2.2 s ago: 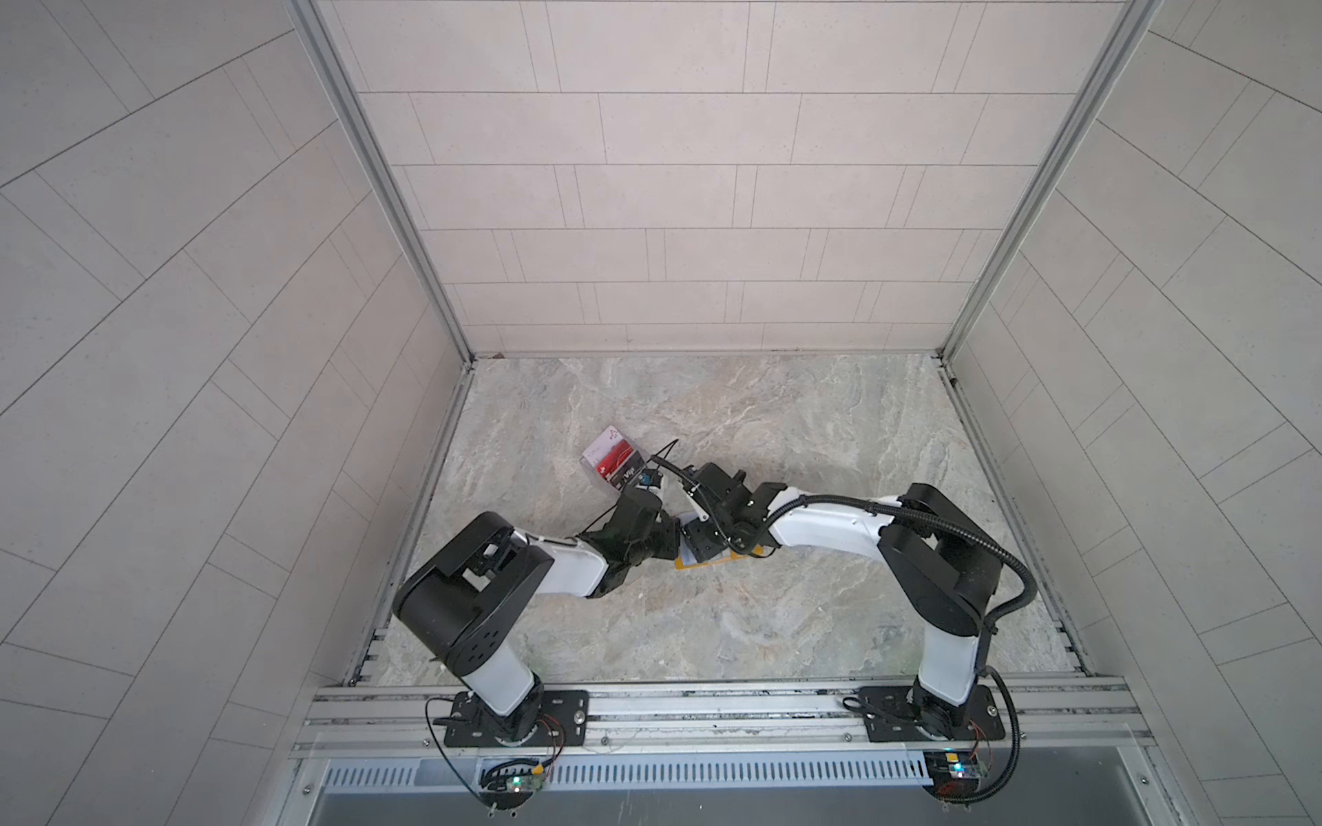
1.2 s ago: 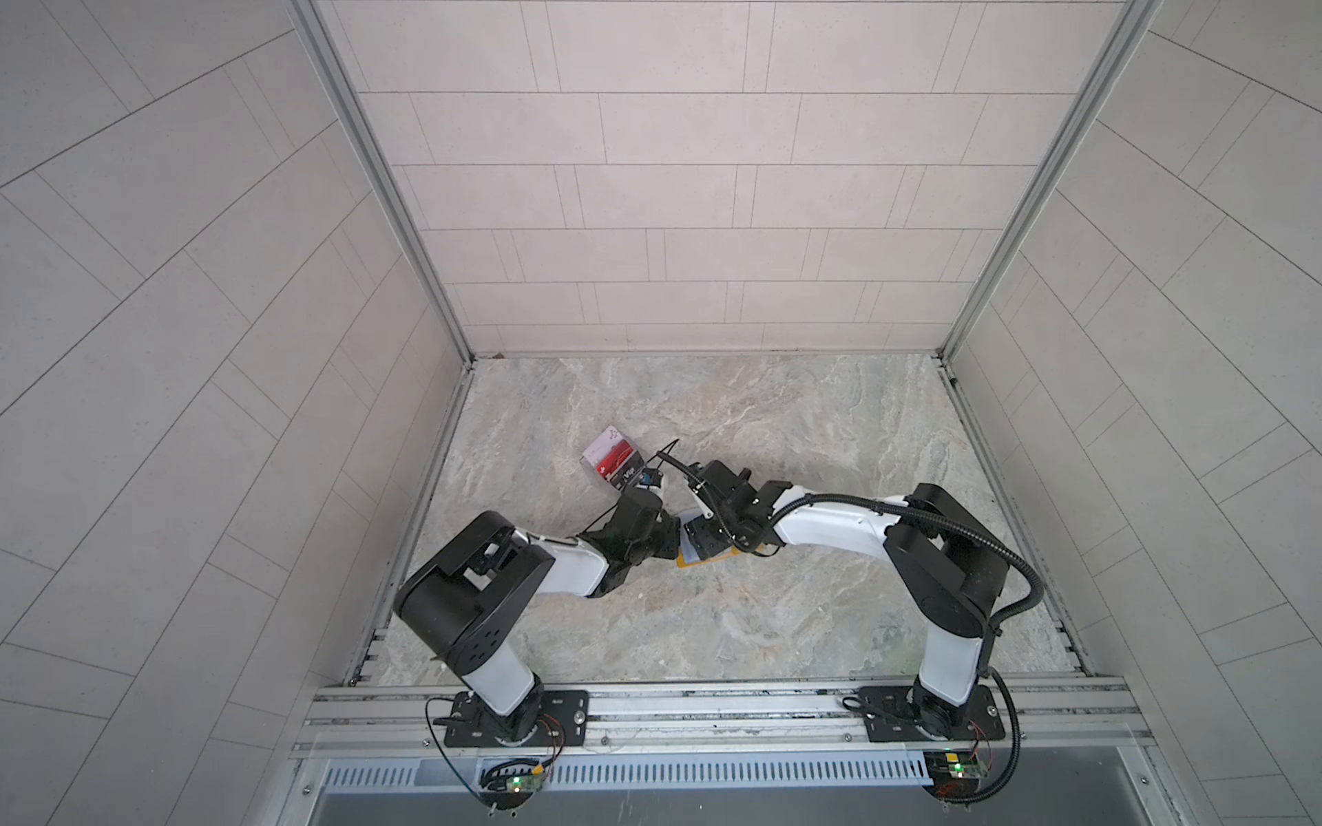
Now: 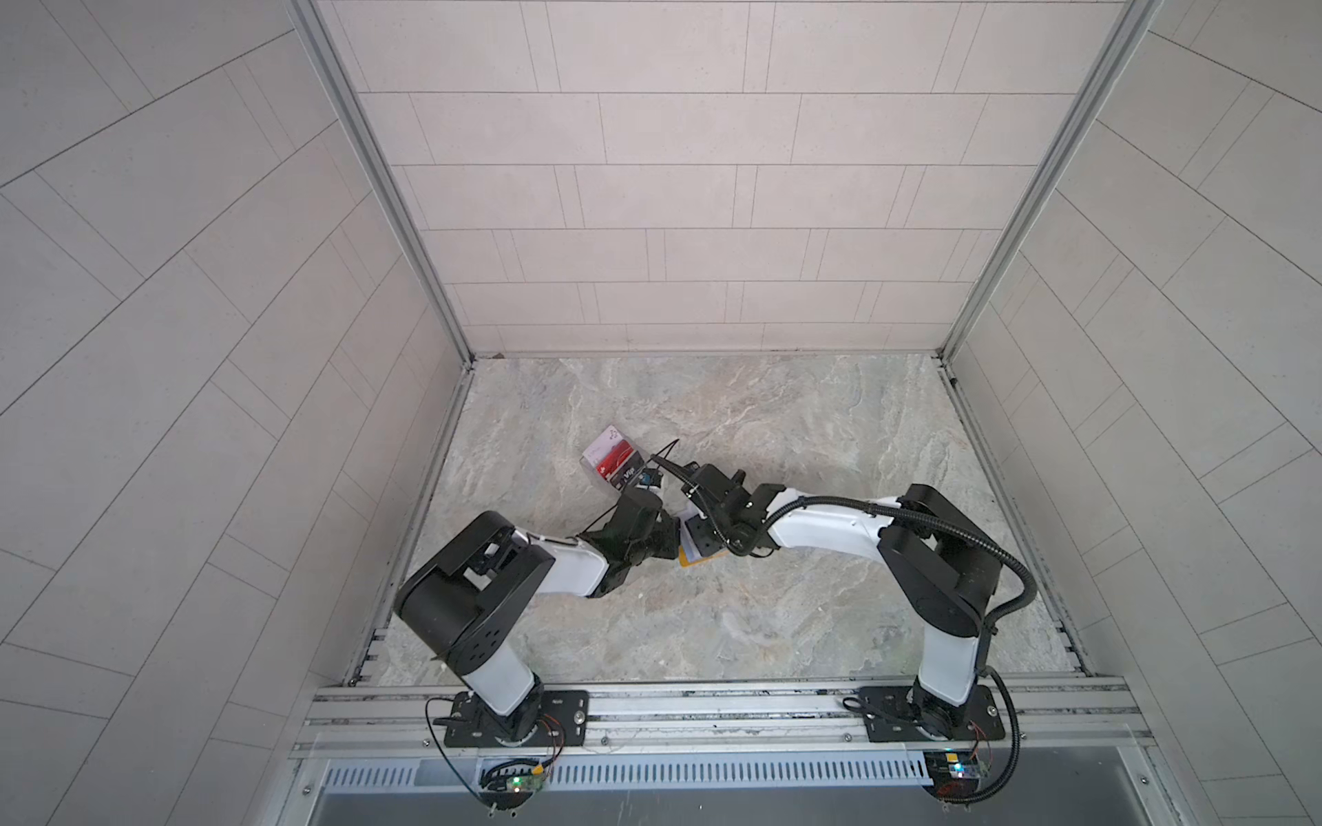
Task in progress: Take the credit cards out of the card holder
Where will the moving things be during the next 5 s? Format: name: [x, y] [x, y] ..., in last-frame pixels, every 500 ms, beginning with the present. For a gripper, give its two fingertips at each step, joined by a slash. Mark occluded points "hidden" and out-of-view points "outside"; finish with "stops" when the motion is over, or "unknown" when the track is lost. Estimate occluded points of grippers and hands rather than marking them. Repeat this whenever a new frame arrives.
right gripper: [698, 549]/[690, 531] [708, 543]/[700, 522] [720, 539]/[712, 518] [730, 537]/[722, 517] [743, 534]/[735, 516] [742, 520]/[731, 506] [717, 531]/[711, 522] stops

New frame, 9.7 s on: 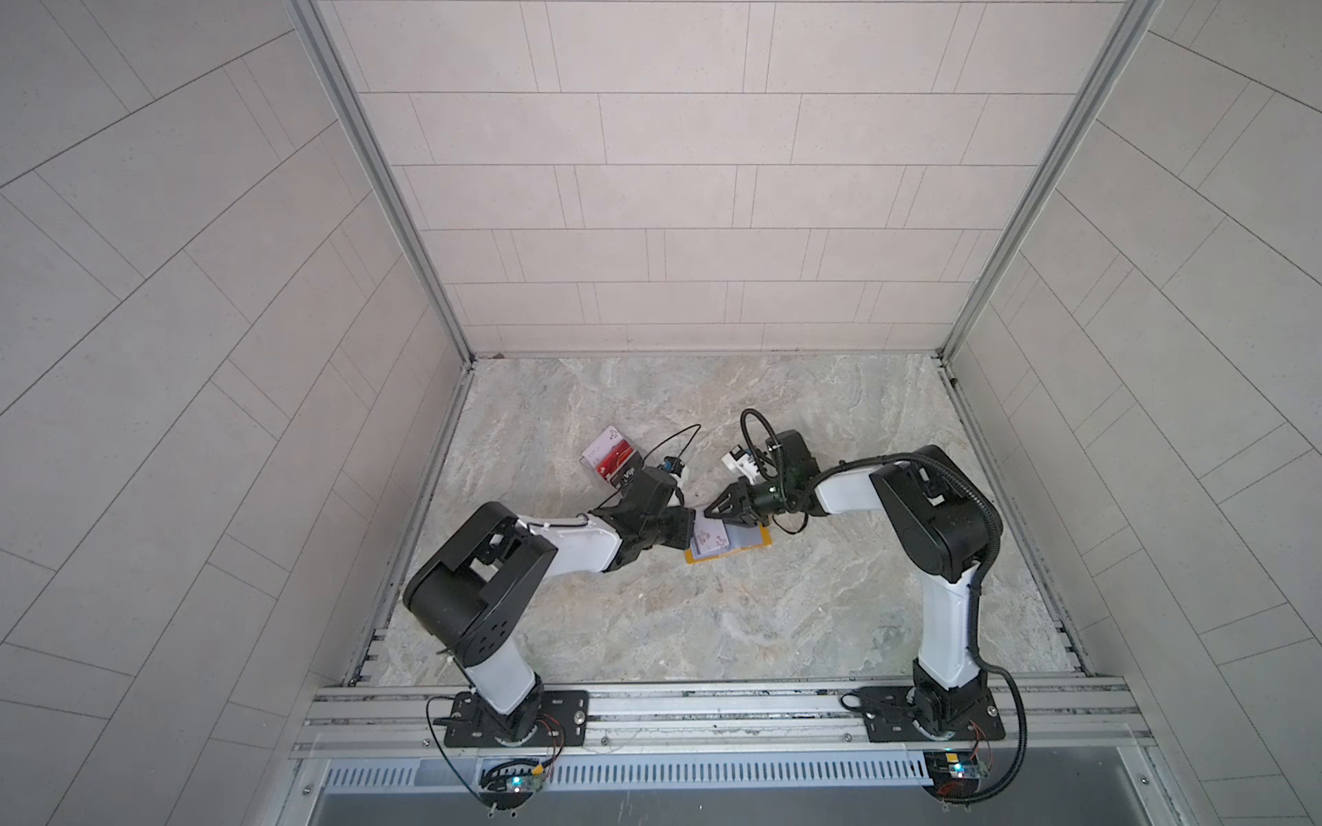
pale pink credit card: [711, 533] [711, 533] [709, 533] [713, 533] [721, 531] [727, 528] [735, 526] [749, 521] [762, 506] [757, 505] [739, 517]
left gripper: [692, 541]/[692, 533] [690, 543]/[690, 534] [690, 543]/[690, 535] [690, 543]/[690, 535] [690, 543]/[690, 535] [690, 543]/[690, 535] [690, 543]/[690, 535] [690, 543]/[690, 535] [690, 542]/[691, 533] [697, 525]/[707, 505] [709, 527]/[719, 514]
right gripper: [706, 516]/[704, 510] [706, 516]/[704, 510] [698, 521]/[696, 514] [701, 524]/[699, 518] [715, 520]/[713, 514] [723, 520]/[721, 514] [733, 519]/[731, 513] [747, 513]/[744, 509] [758, 498]/[756, 494] [751, 499]/[749, 494] [733, 513]/[733, 507]

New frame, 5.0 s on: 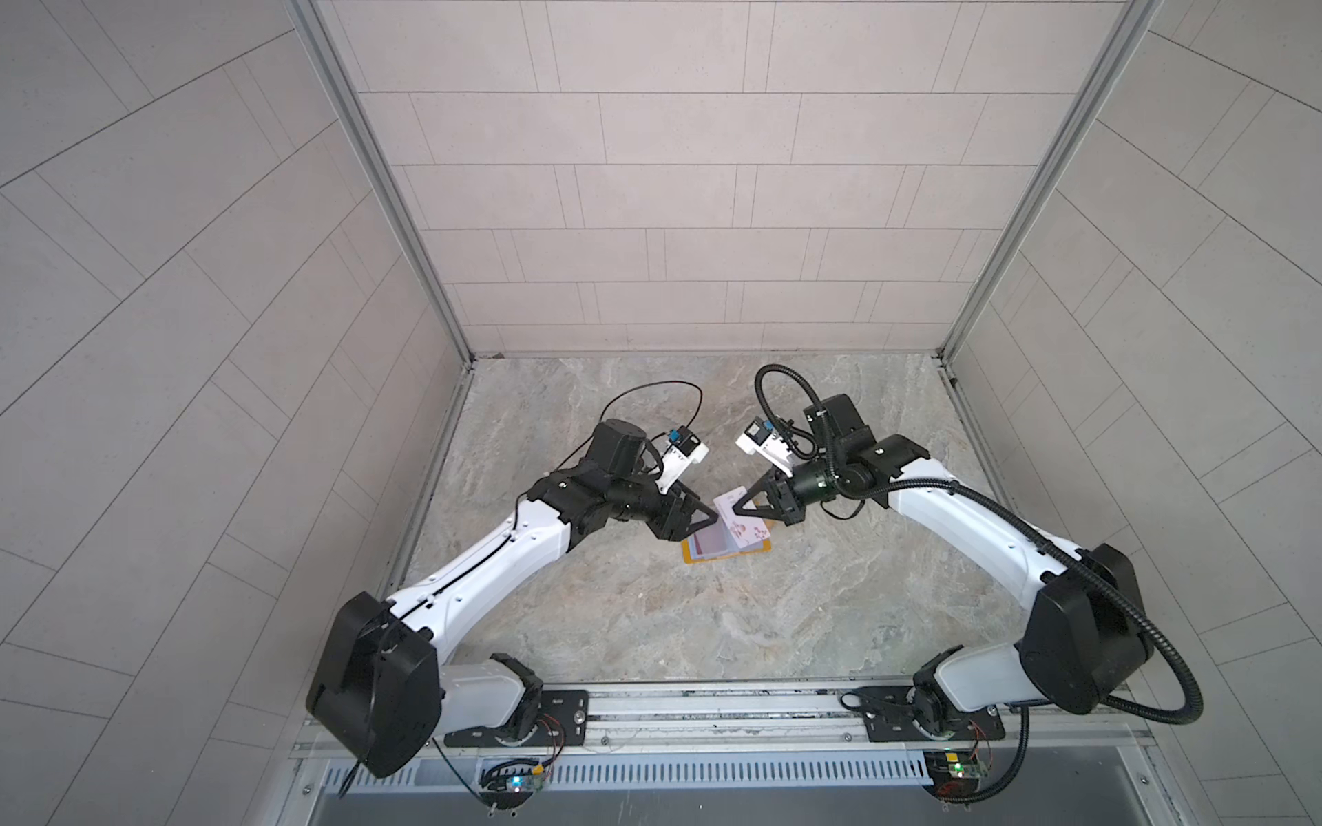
pale pink credit card: [740, 516] [738, 527] [736, 537] [732, 529] [723, 494] [715, 458] [713, 433] [713, 425] [713, 427] [711, 444] [719, 486]
left gripper: [708, 527]/[719, 514] [713, 528]/[720, 518] [718, 530]/[722, 522] [717, 518]/[719, 512] [709, 486]/[710, 480] [700, 454]/[700, 448] [697, 434]/[696, 429] [696, 427]/[694, 421] [695, 429]/[692, 423] [686, 453]/[689, 443] [675, 488]/[688, 475]
right gripper: [733, 512]/[733, 506] [730, 522]/[729, 516] [727, 533]/[725, 527] [728, 531]/[724, 523] [735, 510]/[728, 499] [742, 489]/[731, 475] [731, 455]/[727, 444] [726, 438]/[725, 430] [725, 436]/[725, 430] [723, 452]/[723, 446] [733, 489]/[733, 485]

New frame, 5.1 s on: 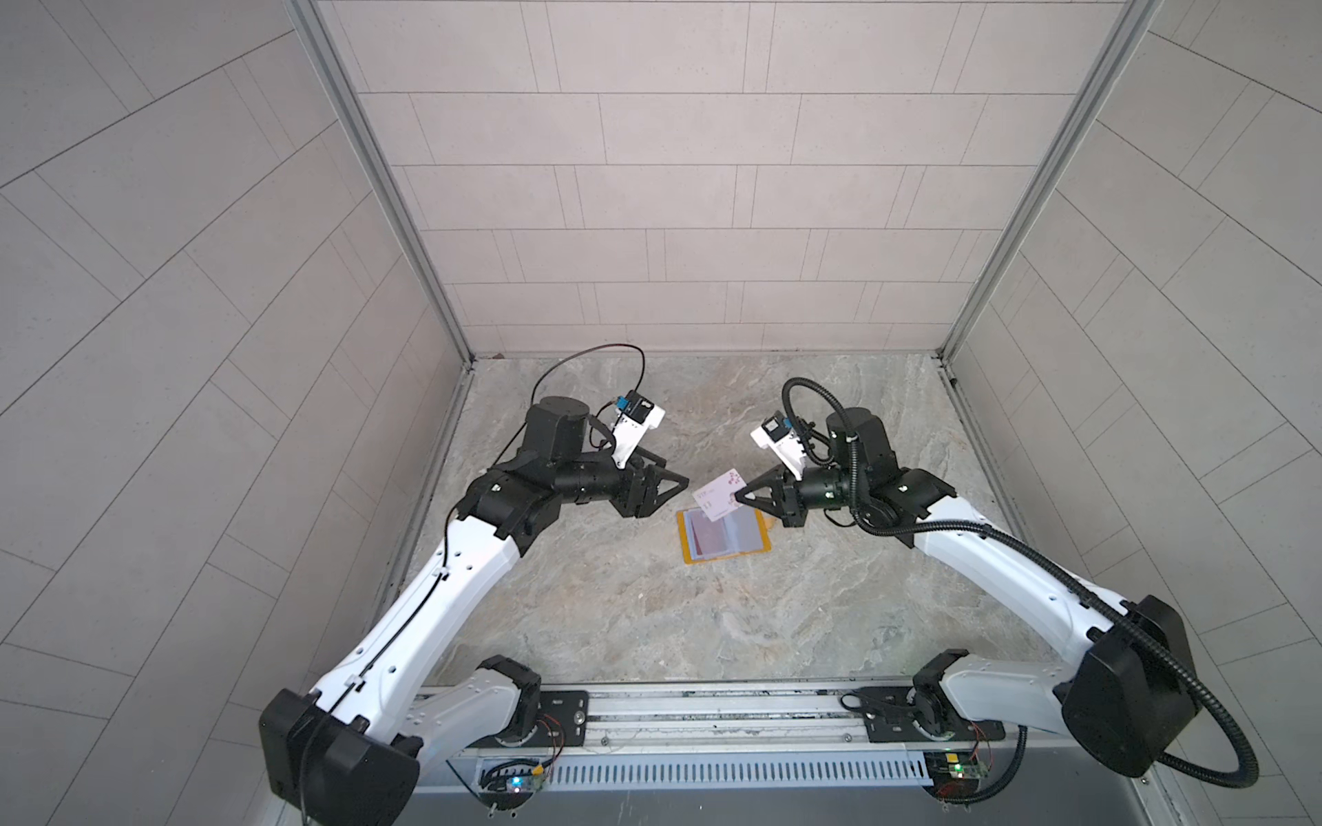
pale pink credit card: [721, 496] [716, 510] [711, 525] [706, 539] [706, 539] [702, 529] hidden [597, 452] stops
left gripper: [673, 496]/[688, 481] [684, 512]/[695, 500] [694, 529]/[703, 518] [704, 545]/[711, 537] [704, 539]/[708, 535] [698, 529]/[702, 522] [638, 494]/[644, 488] [609, 458]/[616, 451] [594, 437]/[600, 432] stops
right gripper: [735, 498]/[735, 494] [732, 511]/[731, 507] [728, 525]/[727, 520] [725, 539]/[723, 533] [725, 539]/[723, 533] [729, 533]/[733, 508] [758, 521]/[742, 501] [766, 517]/[745, 496] stops

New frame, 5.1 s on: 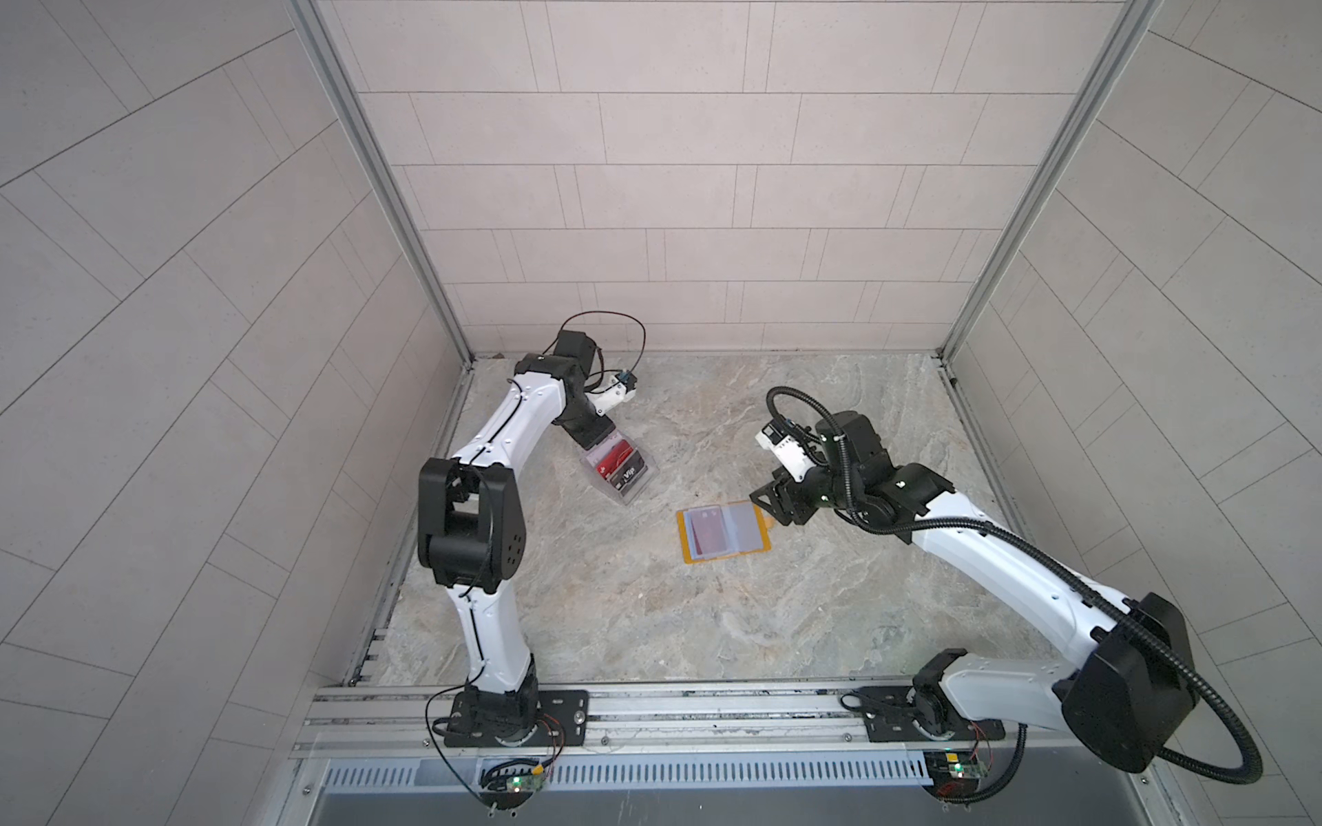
left gripper: [595, 446]/[601, 440] [594, 447]/[601, 440] [592, 449]/[603, 440] [591, 451]/[606, 441] [591, 445]/[607, 434] [591, 434]/[605, 422] [617, 483]/[633, 465] [659, 544]/[675, 523] [682, 550]/[691, 533] stops
right gripper: [770, 516]/[750, 496] [770, 516]/[750, 496] [772, 516]/[751, 496] [773, 515]/[752, 494] [773, 514]/[752, 493] [773, 514]/[752, 492] [763, 517]/[744, 496] [743, 528]/[726, 505] [725, 535]/[712, 513] [716, 542]/[704, 520] [706, 548]/[696, 527]

